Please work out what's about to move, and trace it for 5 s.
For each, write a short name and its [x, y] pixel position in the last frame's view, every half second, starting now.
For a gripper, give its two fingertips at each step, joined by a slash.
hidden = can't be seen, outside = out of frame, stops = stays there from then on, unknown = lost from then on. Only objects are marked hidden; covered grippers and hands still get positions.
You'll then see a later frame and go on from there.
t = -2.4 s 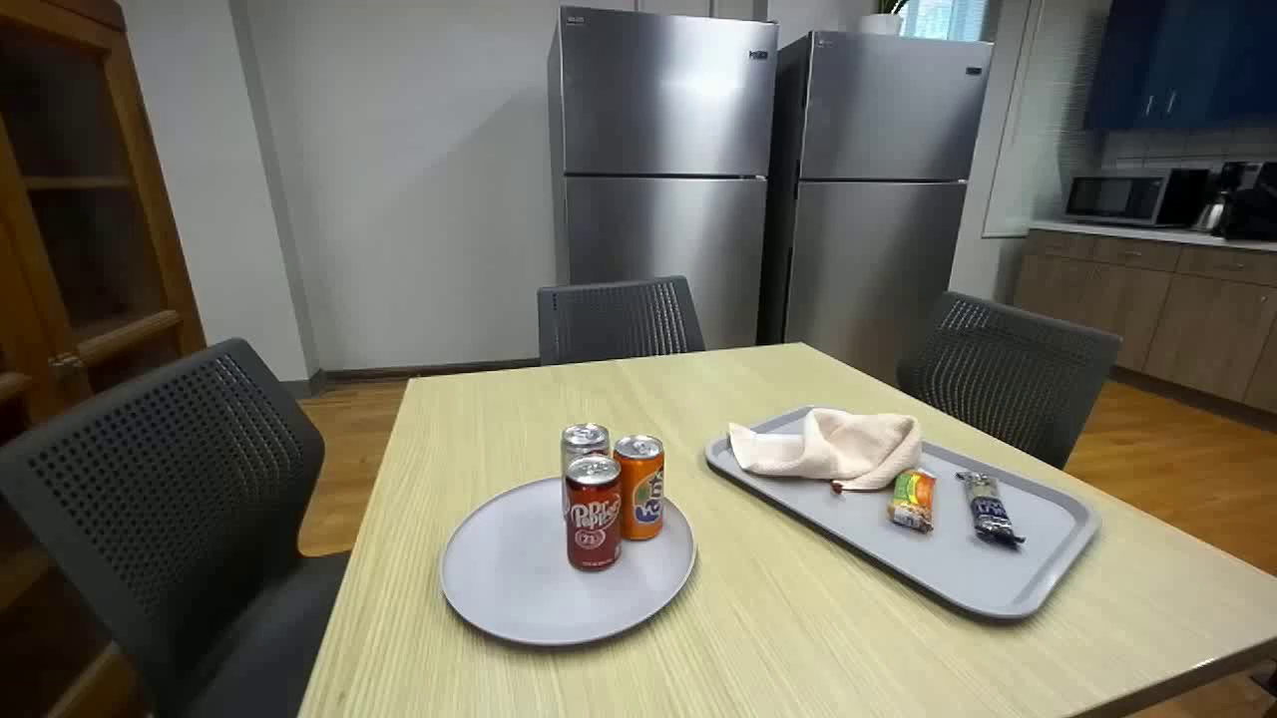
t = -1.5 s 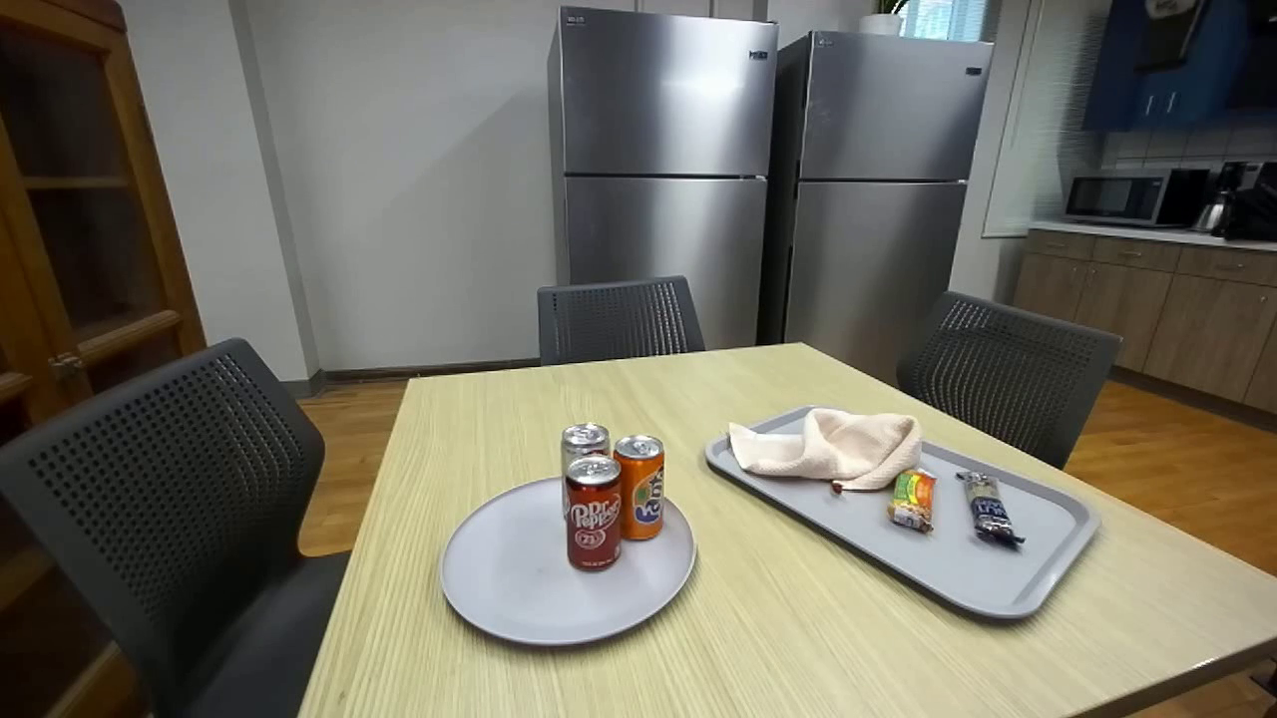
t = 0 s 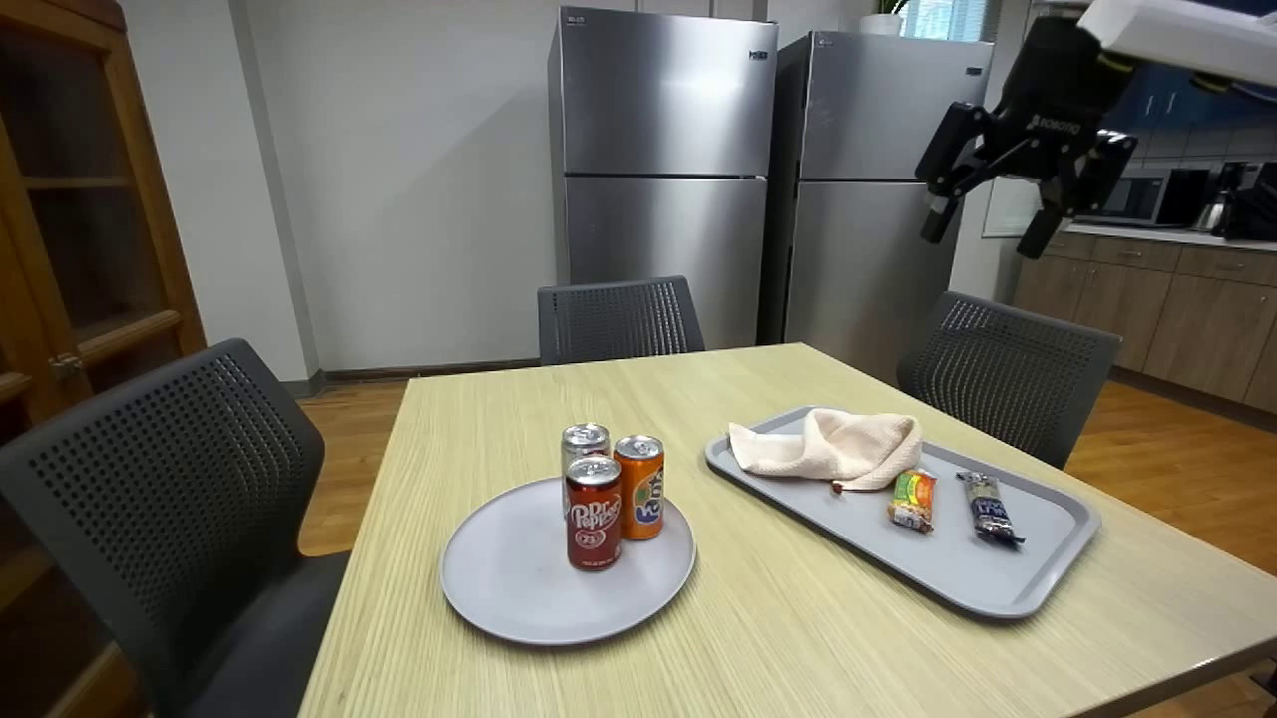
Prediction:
gripper: [1021, 252]/[934, 241] [989, 305]/[904, 296] [966, 353]/[885, 346] [941, 388]/[863, 385] [925, 409]/[851, 411] [905, 415]/[835, 418] [904, 418]/[834, 421] [900, 418]/[831, 420] [887, 427]/[819, 428] [869, 434]/[804, 438] [860, 440]/[798, 444]

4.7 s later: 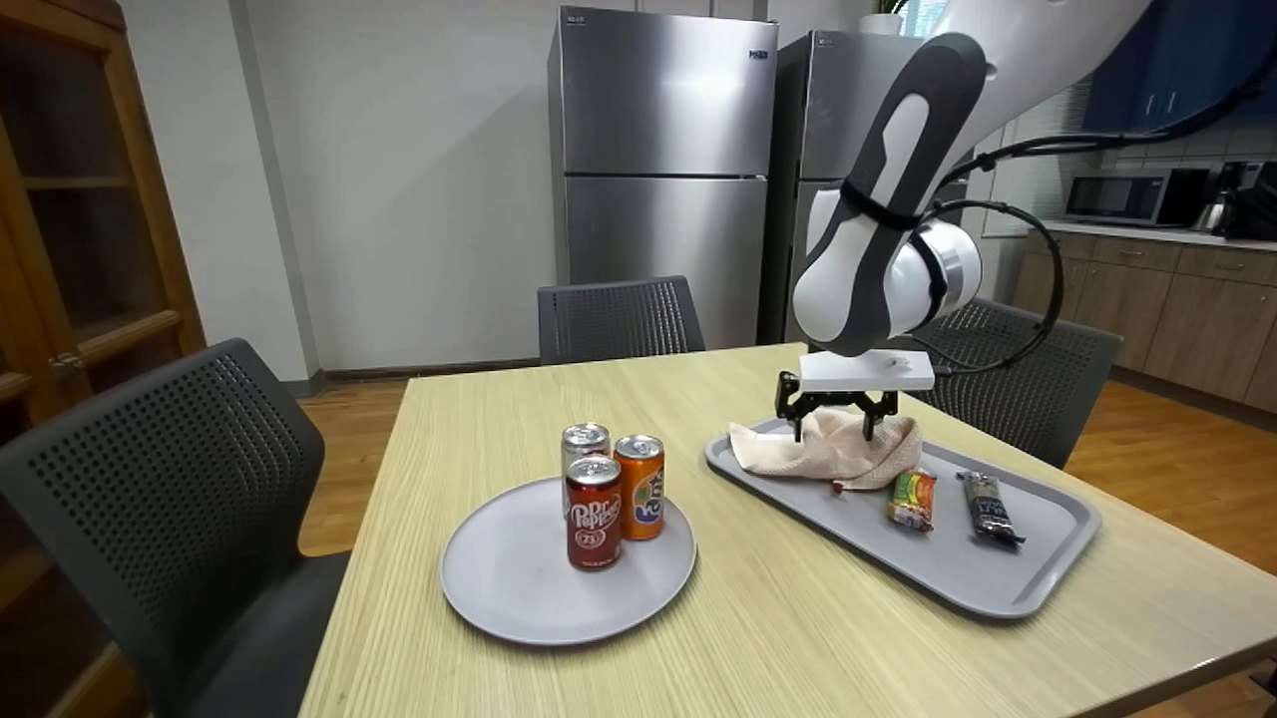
cream cloth towel: [834, 449] [834, 451] [834, 450] [829, 443] [809, 422] [768, 406] [719, 387] [682, 369] [650, 351] [633, 353] [638, 379]
gripper: [864, 436]/[800, 441] [852, 446]/[807, 450] [837, 448]/[828, 449] [823, 428]/[821, 428] [791, 385]/[789, 385] [754, 351]/[752, 351] [713, 317]/[711, 317] [679, 292]/[677, 292] [649, 267]/[647, 267] [633, 269]/[631, 269] [644, 313]/[642, 313]

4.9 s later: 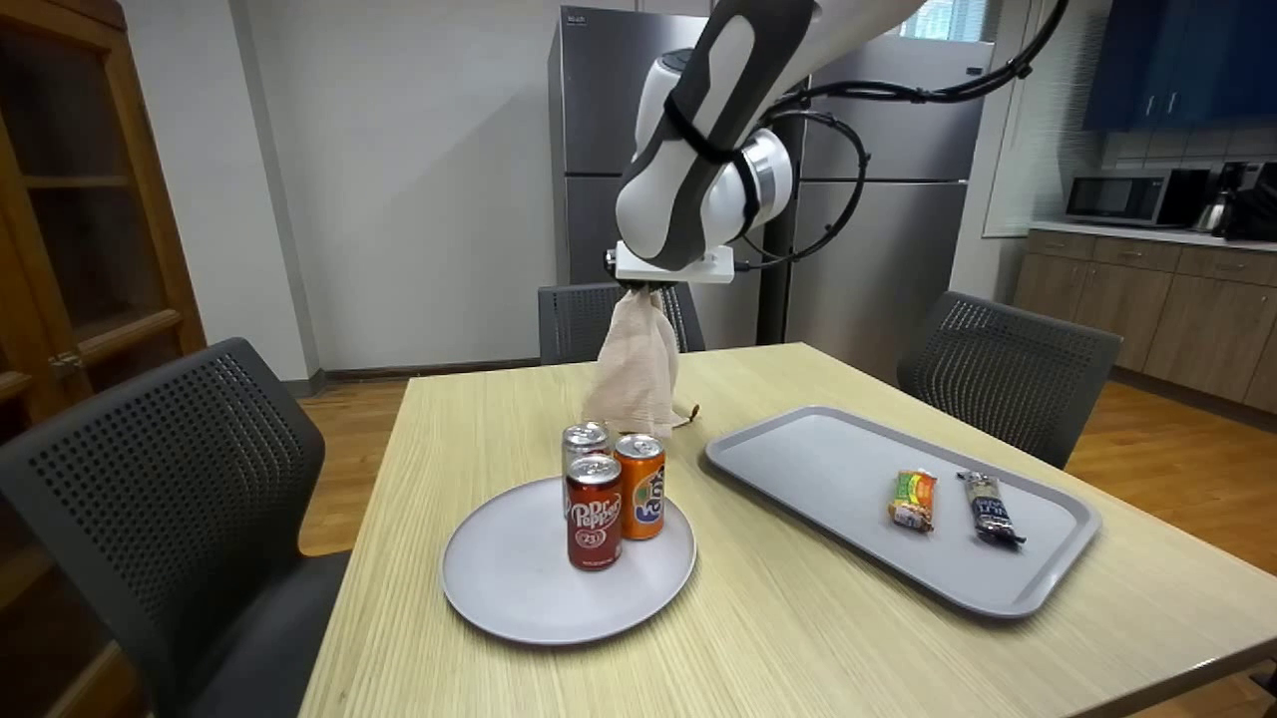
cream cloth towel: [635, 371] [647, 400] [652, 411] [664, 417] [676, 423] stops
gripper: [640, 302]/[639, 302] [652, 340]/[651, 341] [662, 362]/[657, 363] [688, 352]/[652, 357] [719, 346]/[663, 354] [751, 359]/[693, 366] [791, 379]/[729, 388] [832, 400]/[766, 406] [877, 415]/[807, 419] [926, 437]/[849, 435] [946, 465]/[866, 457]

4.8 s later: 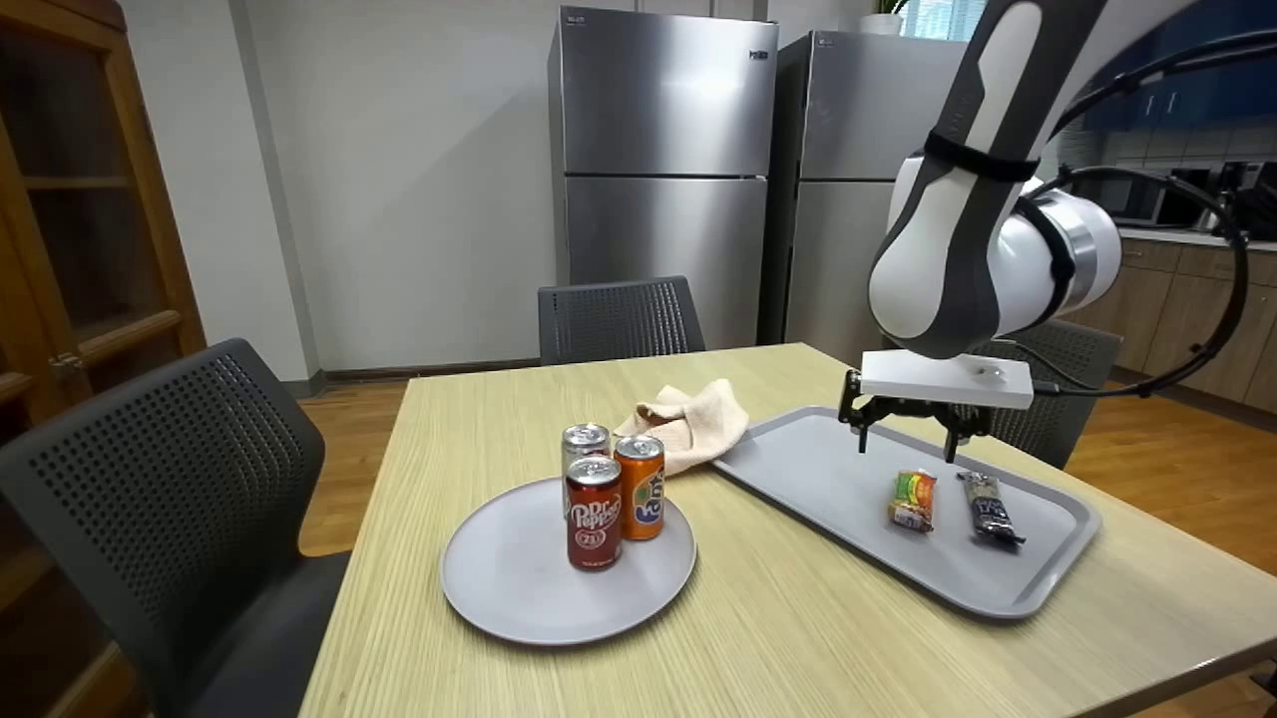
orange and green snack bar: [912, 499] [912, 499] [909, 497] [906, 496] [901, 489] [874, 459] [842, 447] [808, 463] [770, 492] [751, 528] [764, 553]
gripper: [945, 455]/[866, 450] [949, 476]/[868, 465] [957, 495]/[877, 483] [939, 505]/[883, 496] [919, 497]/[885, 492] [895, 464]/[861, 459] [850, 451]/[817, 450] [820, 462]/[787, 466] [774, 487]/[741, 496] [752, 519]/[718, 532] [767, 543]/[734, 558]

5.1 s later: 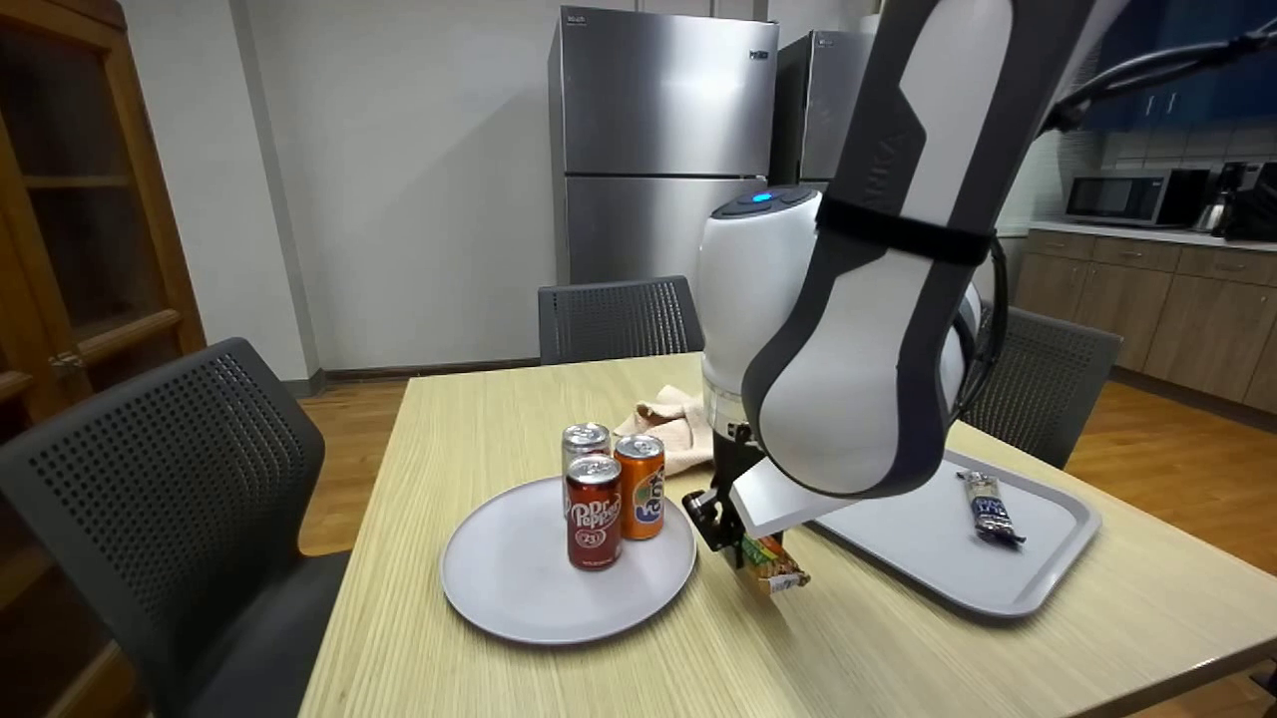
gripper: [769, 545]/[736, 560] [800, 518]/[734, 546] [843, 467]/[772, 488] [888, 447]/[813, 458] [935, 452]/[856, 454] [971, 463]/[891, 457] [990, 472]/[910, 460] [1004, 481]/[925, 464] [1018, 493]/[938, 473] [1029, 507]/[948, 487] [1018, 509]/[947, 493]

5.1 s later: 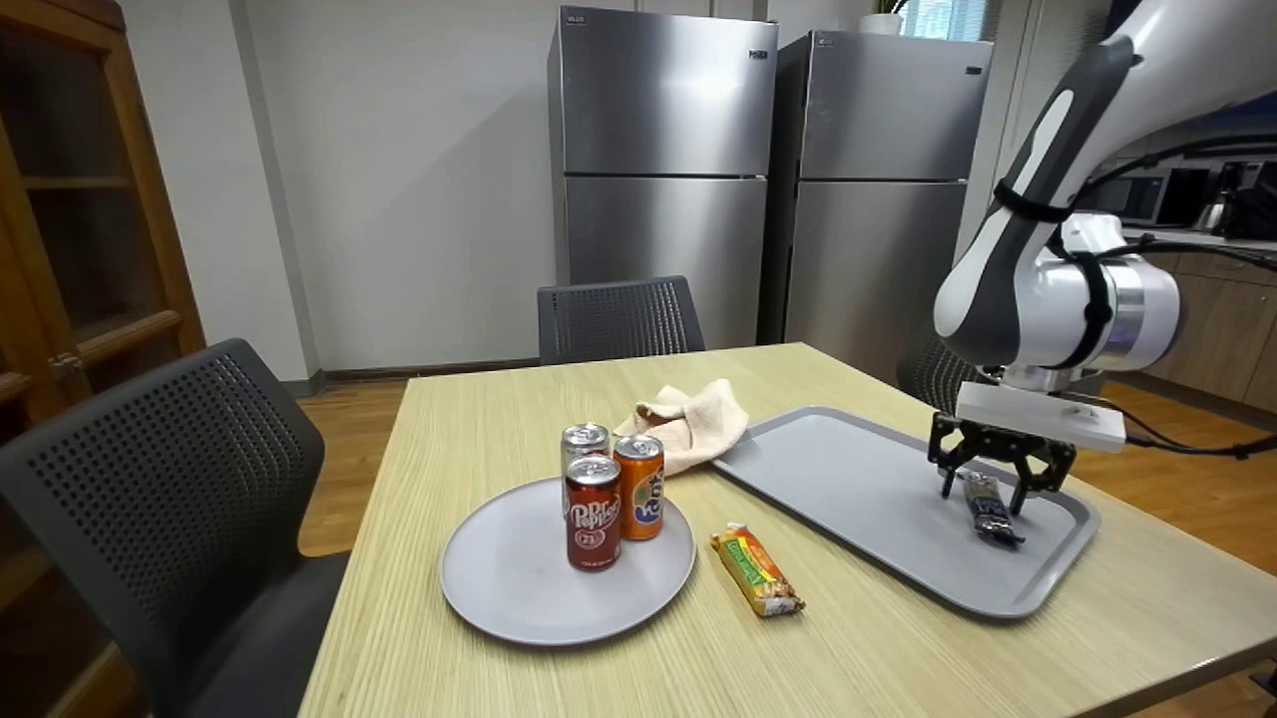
dark blue snack bar: [990, 509] [963, 493] [935, 477] [897, 460] [862, 461] [839, 476] [832, 499] [831, 530] [833, 566] [834, 580] [834, 580]
gripper: [1014, 509]/[949, 494] [984, 499]/[961, 494] [941, 476]/[920, 473] [896, 456]/[877, 454] [858, 456]/[839, 455] [833, 472]/[817, 474] [821, 489]/[806, 494] [826, 520]/[813, 529] [837, 532]/[817, 551] [828, 503]/[787, 539] [782, 481]/[737, 518]

